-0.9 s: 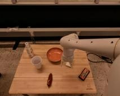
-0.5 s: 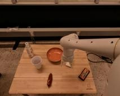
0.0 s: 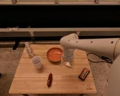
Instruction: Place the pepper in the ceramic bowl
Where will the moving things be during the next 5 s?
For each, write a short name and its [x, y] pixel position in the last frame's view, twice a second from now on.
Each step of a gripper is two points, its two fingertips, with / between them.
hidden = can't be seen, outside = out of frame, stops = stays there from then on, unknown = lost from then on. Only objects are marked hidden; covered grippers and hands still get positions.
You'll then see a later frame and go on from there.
dark red pepper: [50, 80] [50, 80] [50, 80] [50, 80] [50, 80] [50, 80] [49, 80] [49, 79] [49, 75] [48, 66] hidden
robot's right gripper: [61, 66]/[73, 67] [61, 66]/[73, 67] [61, 66]/[73, 67] [60, 67]/[72, 68] [52, 77]/[64, 76] [47, 83]/[58, 82] [44, 83]/[55, 82] [46, 82]/[51, 82] [48, 78]/[49, 78] [48, 68]/[49, 68] [46, 60]/[53, 58]

